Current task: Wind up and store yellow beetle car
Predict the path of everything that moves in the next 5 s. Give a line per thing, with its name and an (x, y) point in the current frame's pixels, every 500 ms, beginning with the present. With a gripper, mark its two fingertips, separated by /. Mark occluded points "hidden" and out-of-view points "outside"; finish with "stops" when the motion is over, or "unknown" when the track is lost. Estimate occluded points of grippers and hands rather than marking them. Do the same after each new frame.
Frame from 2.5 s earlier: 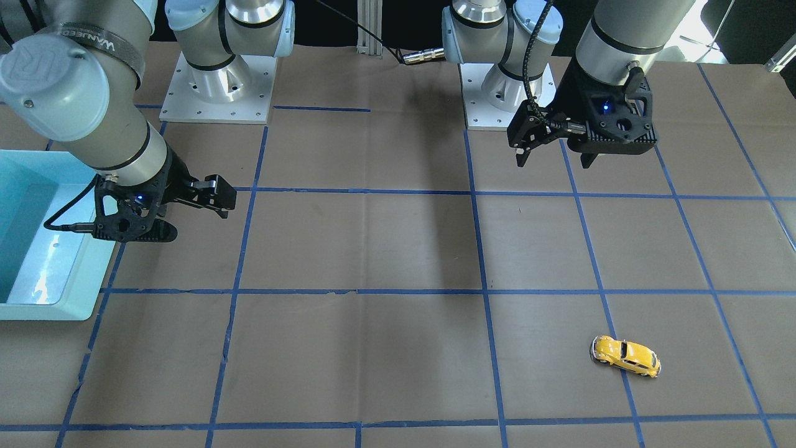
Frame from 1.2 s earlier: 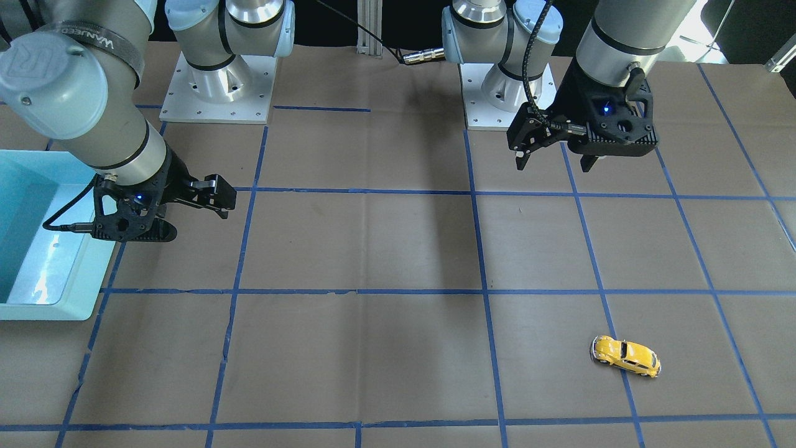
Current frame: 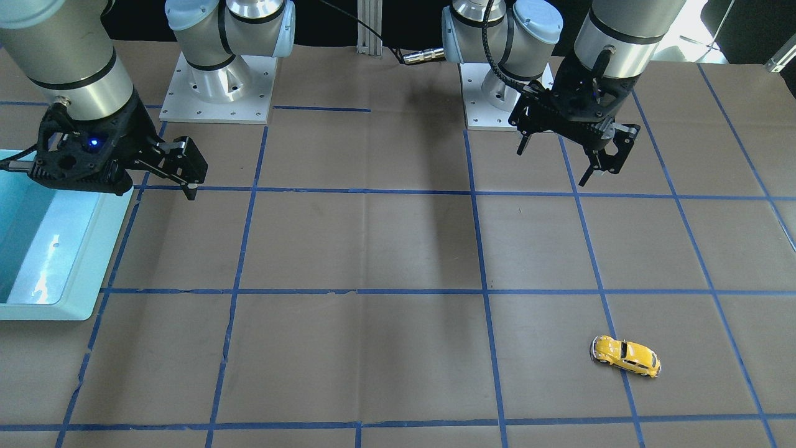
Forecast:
robot's left gripper: (578, 184)/(523, 153) (571, 193)/(532, 151) (571, 201)/(544, 155) (607, 215)/(582, 169) (631, 250)/(610, 202) (638, 277)/(624, 228) (659, 293)/(648, 244) (663, 298)/(652, 249) (665, 302)/(654, 254) (660, 318)/(651, 269) (657, 337)/(649, 287)
robot's right gripper: (192, 194)/(127, 189) (195, 186)/(131, 182) (196, 187)/(132, 184) (198, 188)/(134, 185) (198, 189)/(135, 186) (201, 188)/(138, 186) (214, 186)/(153, 184) (224, 181)/(165, 180) stops

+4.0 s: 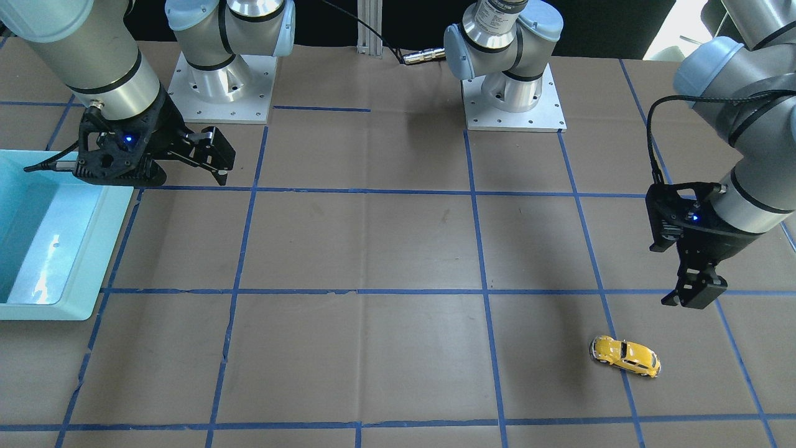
robot's left gripper: (665, 302)/(654, 253) (661, 317)/(651, 268) (657, 335)/(649, 286) (651, 348)/(645, 300) (645, 358)/(641, 310) (642, 364)/(639, 318) (640, 371)/(637, 325) (633, 381)/(630, 335) (628, 379)/(625, 335) (626, 379)/(624, 334) (623, 374)/(621, 338)

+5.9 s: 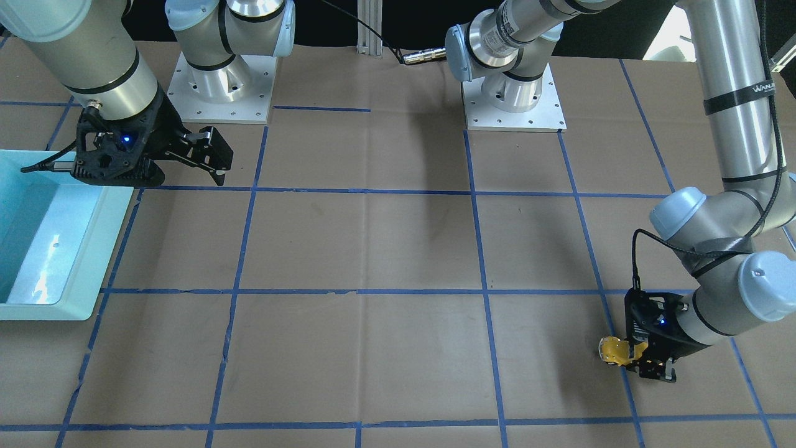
yellow beetle toy car: (632, 355) (618, 356) (603, 358) (582, 356) (559, 354) (536, 351) (528, 351) (525, 351) stops
robot's left gripper: (629, 368)/(627, 344) (624, 369)/(622, 346) (601, 371)/(600, 347) (572, 374)/(571, 350) (540, 369)/(542, 345) (524, 361)/(527, 339) (518, 360)/(519, 337) (516, 361)/(518, 338) stops

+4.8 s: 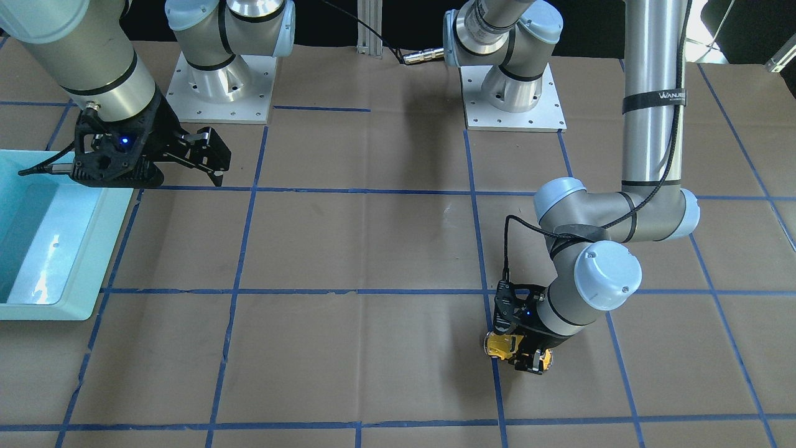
yellow beetle toy car: (519, 351) (519, 351) (519, 351) (520, 351) (521, 352) (523, 352) (526, 353) (529, 354) (534, 355) (541, 355) (548, 356)
robot's left gripper: (512, 361)/(513, 339) (511, 361)/(513, 338) (512, 361)/(513, 338) (513, 361)/(515, 338) (514, 361)/(517, 339) (516, 362)/(519, 340) (517, 364)/(520, 342) (522, 365)/(524, 343) (528, 365)/(531, 343) (534, 366)/(537, 344) (541, 367)/(544, 345)

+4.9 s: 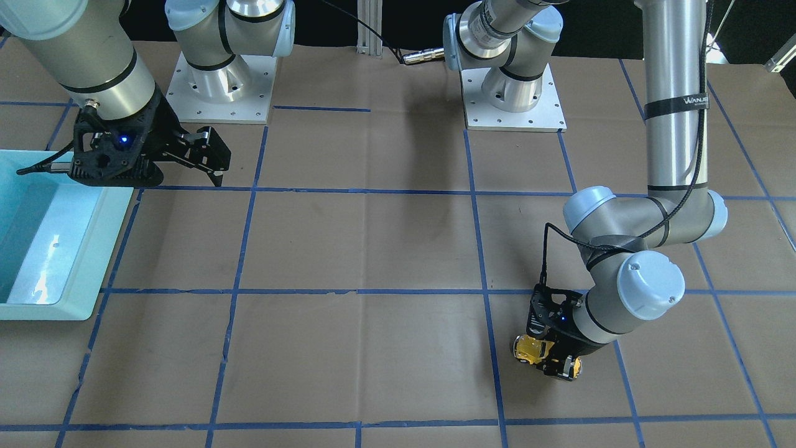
yellow beetle toy car: (547, 356) (553, 356) (559, 356) (566, 356) (578, 357) (582, 357) (583, 356) (569, 350) (549, 343) (514, 330) (476, 315)
robot's left gripper: (540, 367)/(542, 345) (548, 367)/(551, 345) (554, 367)/(557, 345) (562, 366)/(566, 345) (571, 368)/(574, 347) (579, 369)/(582, 348) (582, 371)/(586, 345) (585, 378)/(591, 336) stops

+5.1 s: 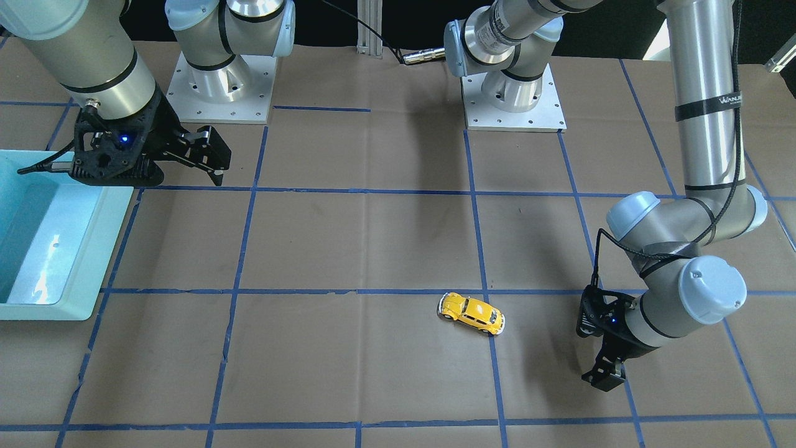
yellow beetle toy car: (471, 314) (439, 301) (407, 287) (377, 276) (352, 267) (343, 264) (333, 260) stops
robot's left gripper: (585, 378)/(591, 336) (585, 377)/(591, 335) (585, 377)/(591, 335) (585, 377)/(591, 335) (587, 378)/(591, 335) (591, 377)/(591, 332) (605, 378)/(595, 331) (626, 381)/(601, 333) (669, 381)/(622, 338) (695, 319)/(633, 299) (679, 240)/(621, 242)
robot's right gripper: (219, 181)/(158, 180) (219, 181)/(158, 180) (219, 181)/(158, 181) (219, 181)/(158, 181) (219, 181)/(158, 181) (218, 182)/(158, 181) (212, 182)/(150, 180) (214, 183)/(153, 182) (228, 179)/(167, 181) (272, 169)/(215, 184) (319, 176)/(276, 206)

